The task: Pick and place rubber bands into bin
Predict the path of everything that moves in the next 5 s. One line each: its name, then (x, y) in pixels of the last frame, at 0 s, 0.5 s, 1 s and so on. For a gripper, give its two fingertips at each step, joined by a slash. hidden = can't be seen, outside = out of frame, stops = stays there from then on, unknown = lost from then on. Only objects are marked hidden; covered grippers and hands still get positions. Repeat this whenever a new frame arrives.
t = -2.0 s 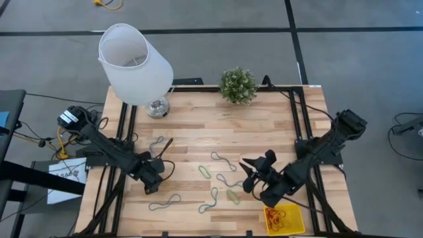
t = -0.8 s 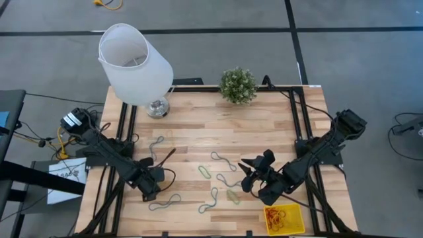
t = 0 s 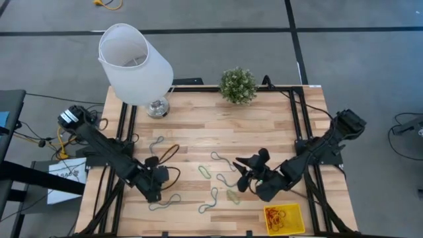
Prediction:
yellow rubber band: hidden (174, 177) (176, 177) (176, 177) (178, 176) (178, 178) (210, 188) (243, 200) (278, 216) stops
robot's left gripper: (164, 181)/(164, 182) (177, 173)/(177, 173) (178, 173)/(178, 173) (178, 173)/(178, 173) (178, 174)/(178, 174) (178, 173)/(178, 174) (177, 167)/(177, 174) (176, 161)/(177, 167) stops
robot's right gripper: (233, 162)/(235, 158) (198, 170)/(199, 165) (179, 175)/(179, 170) (180, 172)/(181, 167) (180, 171)/(180, 171) (182, 176)/(182, 176) (198, 172)/(198, 172) (255, 202)/(255, 202) (287, 226)/(287, 226) (292, 221)/(293, 220) (281, 215)/(285, 211)

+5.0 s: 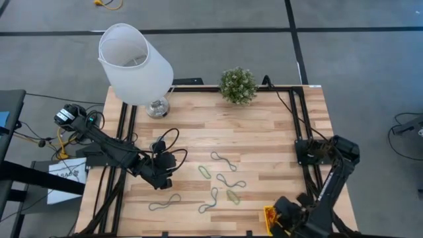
yellow rubber band: (170, 138) (170, 138) (170, 138) (170, 138) (170, 138) (170, 138) (170, 138) (170, 138) (180, 149) (186, 158) (186, 163)
robot's left gripper: (177, 161)/(178, 167) (172, 158)/(173, 164) (156, 147)/(159, 153) (161, 149)/(163, 154) (166, 145)/(169, 150) (172, 145)/(174, 149) (169, 143)/(172, 148) (167, 146)/(169, 148) (180, 150)/(180, 150) (187, 157)/(187, 157) (184, 160)/(184, 160)
robot's right gripper: (281, 215)/(285, 211) (232, 172)/(235, 168) (233, 152)/(236, 149) (251, 133)/(255, 129) (250, 146)/(253, 143) (243, 150)/(246, 147) (242, 151)/(244, 148) (242, 151)/(244, 148) (228, 157)/(231, 154) (191, 159)/(193, 155) (185, 163)/(186, 157)

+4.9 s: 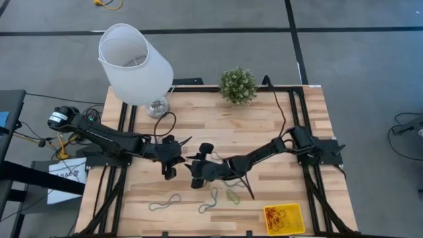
yellow rubber band: (186, 163) (186, 163) (186, 163) (186, 163) (214, 178) (243, 192) (268, 208) (277, 216) hidden hidden hidden
robot's right gripper: (185, 163)/(186, 157) (186, 160)/(187, 154) (186, 162)/(186, 161) (187, 160)/(187, 160) (190, 164)/(190, 164) (230, 190)/(230, 190) (278, 215)/(278, 215) (285, 223)/(286, 222) (282, 222)/(284, 220) (284, 223)/(288, 220) (287, 228)/(294, 223)

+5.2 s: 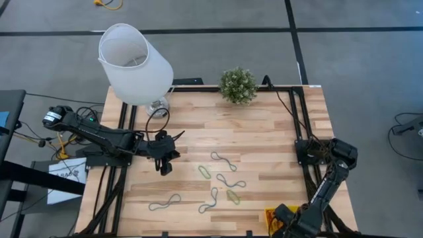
green rubber band: (233, 197) (233, 197) (233, 197) (233, 197) hidden hidden hidden hidden hidden (276, 210) (279, 210)
robot's right gripper: (289, 232)/(295, 226) (270, 202)/(274, 196) (265, 211)/(268, 205) (239, 201)/(242, 194) (235, 198)/(238, 192) (235, 197)/(238, 192) (235, 199)/(238, 194) (236, 194)/(236, 194) (251, 192)/(251, 192) (289, 210)/(289, 210) (288, 210)/(290, 209)

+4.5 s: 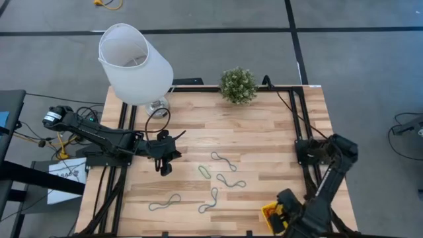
green rubber band: (276, 210) (279, 210) (282, 209) (286, 209) (286, 209) (286, 209) (286, 209) (286, 209) (286, 209) hidden hidden
robot's left gripper: (181, 155)/(181, 156) (181, 155)/(181, 156) (181, 155)/(181, 156) (182, 156)/(182, 157) (184, 164)/(184, 166) (180, 156)/(180, 157) (177, 152)/(177, 153) stops
robot's right gripper: (289, 210)/(289, 210) (288, 210)/(290, 209) (294, 210)/(297, 208) (247, 176)/(250, 174) (214, 173)/(215, 170) (203, 174)/(204, 172) (207, 176)/(208, 174) (206, 173)/(207, 172) (238, 170)/(238, 170) (295, 210)/(295, 210) (291, 216)/(291, 216)

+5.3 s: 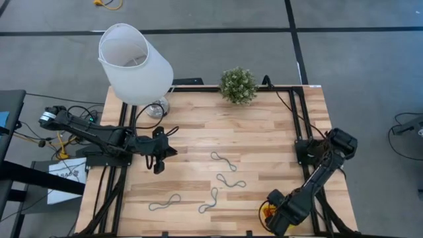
gray rubber band: hidden hidden hidden (156, 147) (156, 147) (156, 147) (164, 149) (179, 151) (185, 157) (180, 166) (179, 168)
robot's left gripper: (177, 152)/(177, 154) (177, 152)/(177, 154) (177, 150)/(178, 151) (160, 141)/(161, 142) (153, 141)/(154, 142) (155, 143)/(156, 144) (155, 143)/(156, 144) (163, 145)/(163, 145) (186, 156)/(186, 156) (183, 162)/(183, 162) (182, 163)/(182, 163)
robot's right gripper: (285, 215)/(287, 213) (289, 221)/(294, 216) (263, 206)/(265, 200) (235, 162)/(239, 157) (232, 152)/(237, 147) (251, 133)/(256, 129) (248, 137)/(251, 133) (228, 145)/(230, 142) (202, 162)/(203, 158) (185, 170)/(185, 166) (186, 174)/(186, 170)

